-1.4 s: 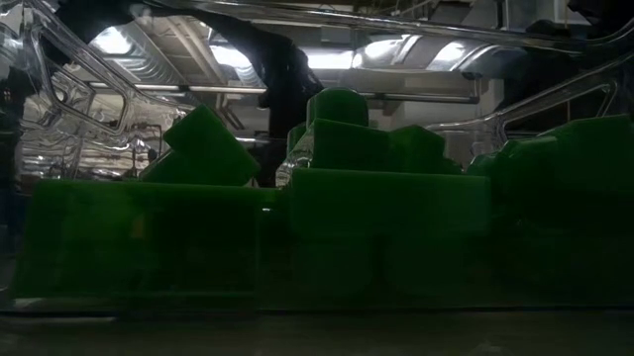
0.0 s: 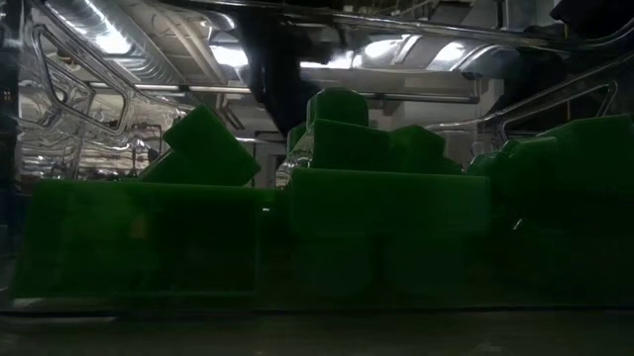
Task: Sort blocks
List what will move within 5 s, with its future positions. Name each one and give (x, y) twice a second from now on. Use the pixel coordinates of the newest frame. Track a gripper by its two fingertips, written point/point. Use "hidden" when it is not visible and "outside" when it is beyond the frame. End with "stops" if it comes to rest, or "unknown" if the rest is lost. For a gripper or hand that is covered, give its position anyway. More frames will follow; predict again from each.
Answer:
robot's left gripper: (289, 135)/(289, 135) (198, 45)/(198, 45) outside outside outside outside outside (128, 100)/(126, 104) (127, 163)/(125, 180) (137, 180)/(142, 194) (133, 191)/(138, 205)
robot's right gripper: (505, 154)/(479, 119) (505, 153)/(479, 119) (524, 161)/(486, 131) (528, 158)/(487, 130) (528, 158)/(487, 130) (531, 159)/(488, 131) (534, 158)/(489, 131) (531, 157)/(488, 130) (522, 163)/(486, 134) (522, 171)/(486, 137) (511, 163)/(481, 129)

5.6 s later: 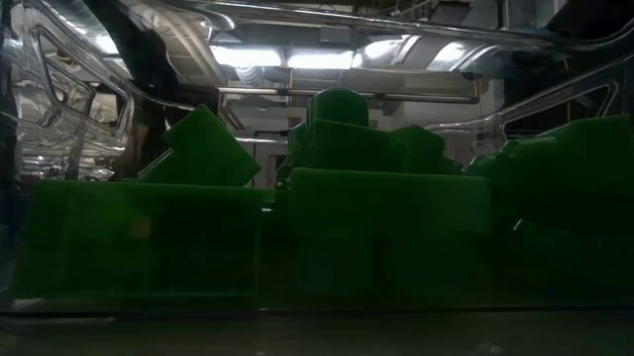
robot's left gripper: (150, 195)/(152, 210) (158, 192)/(160, 207) (152, 193)/(156, 206) (147, 203)/(147, 204) (157, 199)/(157, 199) (180, 181)/(180, 181) (195, 144)/(195, 144) (160, 60)/(160, 60) outside outside outside

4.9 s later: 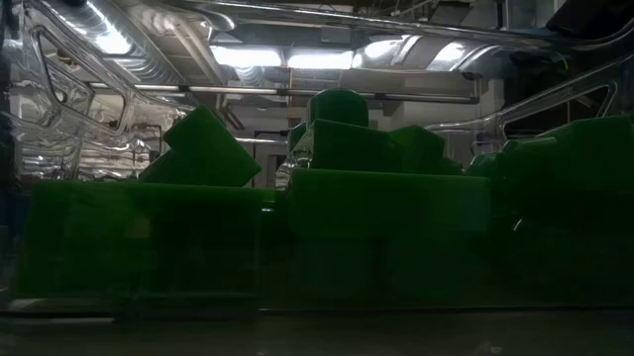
robot's left gripper: outside (113, 119)/(113, 100) (155, 136)/(168, 140) (133, 169)/(148, 176) (127, 190)/(141, 197) (114, 213)/(125, 223) (107, 219)/(114, 228) (101, 221)/(105, 226) (110, 209)/(114, 214) (132, 187)/(136, 191) (159, 146)/(164, 147)

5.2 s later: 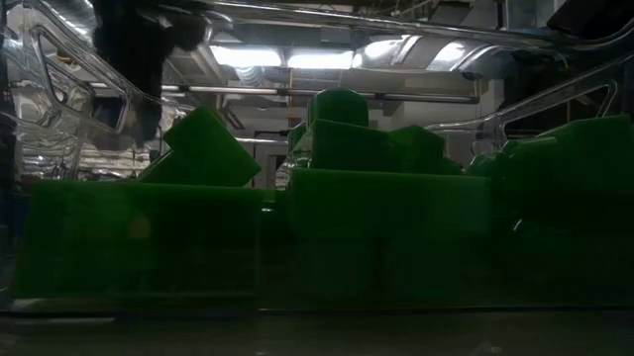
blue block: (131, 125) (52, 51) (10, 65) (24, 158) (24, 175) (24, 178) stops
robot's left gripper: (154, 125)/(159, 122) (84, 38)/(79, 15) (40, 29)/outside (52, 49)/outside (143, 70)/(140, 35) (244, 96)/(253, 88) (249, 136)/(255, 131) (244, 138)/(254, 133) (257, 138)/(272, 137) (271, 188)/(287, 192) (269, 202)/(284, 207)
robot's right gripper: (502, 165)/(475, 131) (502, 164)/(475, 131) (506, 167)/(477, 133) (506, 167)/(477, 133) (505, 167)/(477, 133) (505, 163)/(476, 130) (476, 45)/(451, 33) (357, 70)/(356, 60) (364, 121)/(364, 109) (385, 150)/(377, 134) (388, 157)/(380, 140)

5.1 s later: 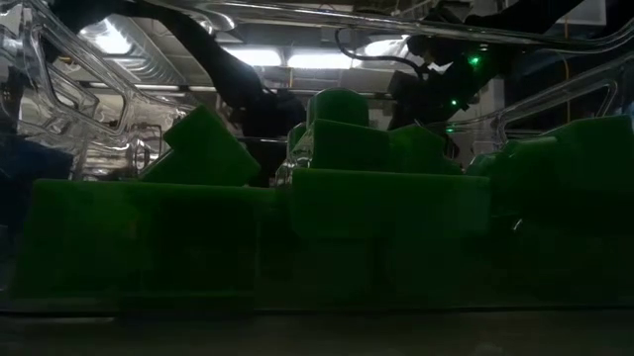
robot's left gripper: (270, 203)/(283, 209) (262, 208)/(270, 214) (253, 208)/(255, 212) (260, 202)/(261, 207) (261, 199)/(260, 206) (260, 193)/(258, 206) (258, 191)/(252, 206) (263, 198)/(257, 208) (266, 209)/(262, 215) (258, 221)/(253, 228) (258, 224)/(252, 231)

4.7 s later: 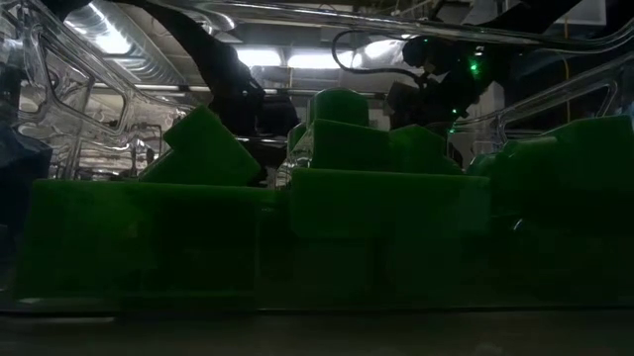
robot's left gripper: (257, 223)/(250, 231) (256, 224)/(252, 231) (256, 224)/(252, 229) (259, 161)/(258, 163) (200, 67)/(190, 41) outside outside outside (40, 44)/outside (216, 30)/outside (211, 40)/(198, 15)
robot's right gripper: (390, 169)/(379, 152) (391, 170)/(380, 152) (391, 170)/(380, 152) (390, 158)/(380, 141) (389, 108)/(376, 95) (435, 38)/(401, 40) outside/(417, 11) (451, 17)/(413, 27) (428, 20)/(398, 24) (372, 30)/(362, 30) (404, 38)/(402, 37)

